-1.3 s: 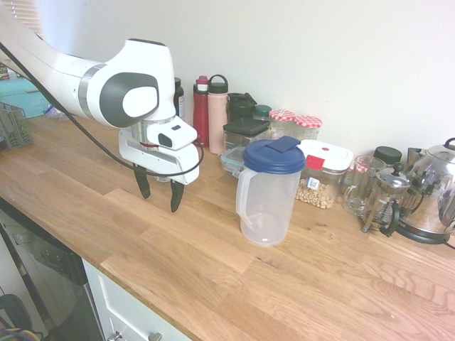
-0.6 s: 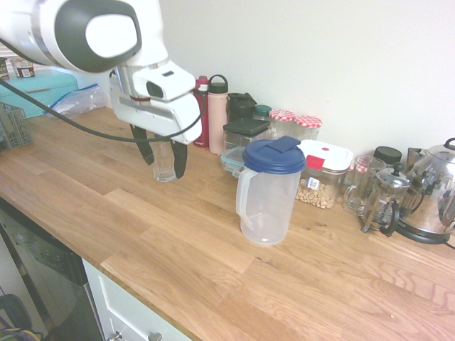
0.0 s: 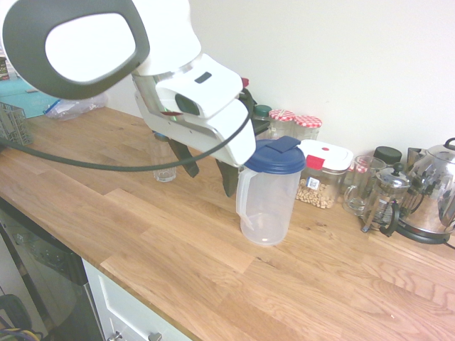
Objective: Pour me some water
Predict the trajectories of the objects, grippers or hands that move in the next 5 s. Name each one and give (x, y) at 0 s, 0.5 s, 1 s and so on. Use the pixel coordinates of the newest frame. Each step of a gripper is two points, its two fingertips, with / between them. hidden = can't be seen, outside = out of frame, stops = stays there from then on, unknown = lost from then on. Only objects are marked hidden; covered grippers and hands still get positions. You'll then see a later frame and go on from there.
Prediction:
clear plastic pitcher with blue lid: (270, 190) (270, 190) (270, 190) (270, 190) (259, 190) (237, 168) (194, 127) (170, 126) (176, 141) (185, 140) (188, 136)
gripper: (227, 187)/(195, 170) (259, 201)/(227, 184) (269, 190)/(237, 176) (257, 193)/(238, 184) (248, 187)/(243, 185) (227, 168)/(224, 167) (179, 91)/(175, 91) (167, 103)/(164, 103) (177, 106)/(175, 108) (182, 107)/(179, 109) (184, 105)/(181, 106)

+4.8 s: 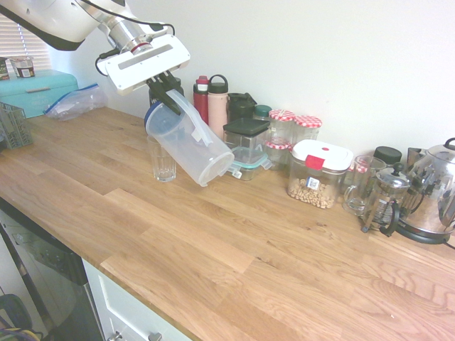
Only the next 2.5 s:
clear plastic pitcher with blue lid: (188, 139) (188, 131) (194, 113) (234, 144) (254, 160) (271, 175)
gripper: (183, 105)/(181, 107) (179, 96)/(176, 97) (190, 83)/(187, 84) (226, 121)/(222, 121) (247, 158)/(244, 157) (252, 171)/(250, 170)

